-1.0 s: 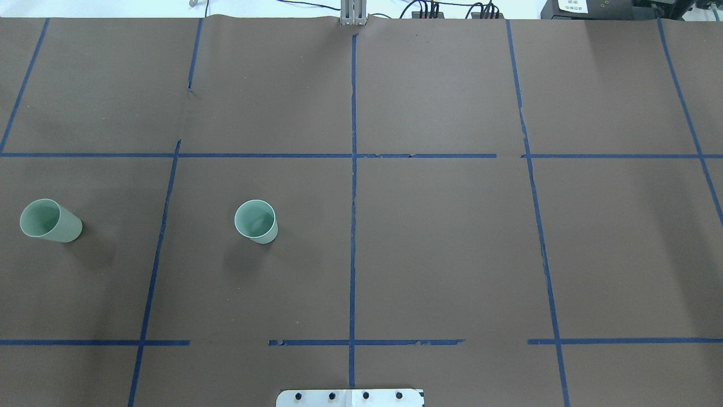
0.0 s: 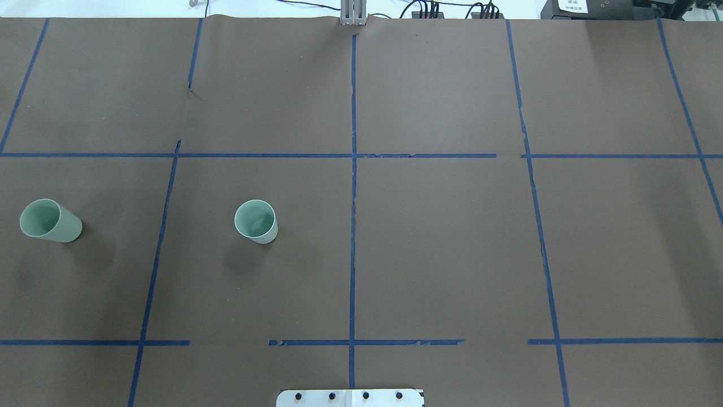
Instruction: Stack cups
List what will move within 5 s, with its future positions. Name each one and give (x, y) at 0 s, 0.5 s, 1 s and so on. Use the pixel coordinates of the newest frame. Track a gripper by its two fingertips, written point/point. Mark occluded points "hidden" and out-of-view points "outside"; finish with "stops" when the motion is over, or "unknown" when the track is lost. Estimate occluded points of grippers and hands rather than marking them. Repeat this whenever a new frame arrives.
pale green cup: (51, 220) (51, 220) (51, 220) (51, 220) (51, 220) (56, 209) (69, 194) (153, 176) (227, 173) (243, 188) (248, 199)
black robot gripper: outside outside (29, 196)/(1, 203) (39, 210)/(5, 219) (35, 218)/(21, 223) (36, 208)/(28, 212) (47, 193)/(40, 198) (132, 176)/(125, 182) (208, 177)/(202, 183) (226, 192)/(221, 198) (231, 203)/(226, 209)

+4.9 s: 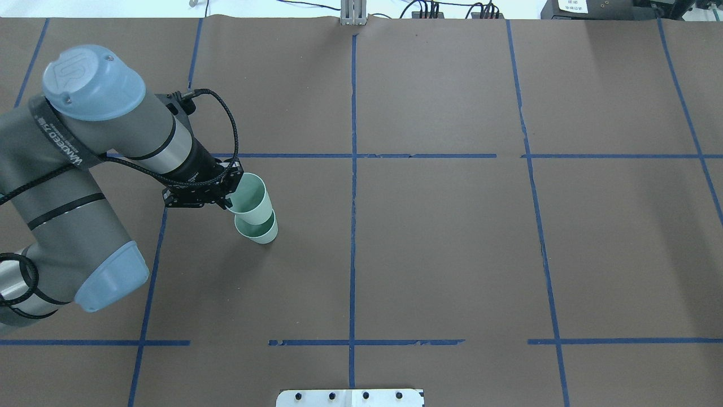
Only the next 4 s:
pale green cup: (249, 198) (249, 205) (254, 219) stops
black robot gripper: (232, 202)/(226, 208) (231, 207)/(223, 213) (233, 204)/(205, 215) (229, 199)/(177, 219) outside outside outside outside outside

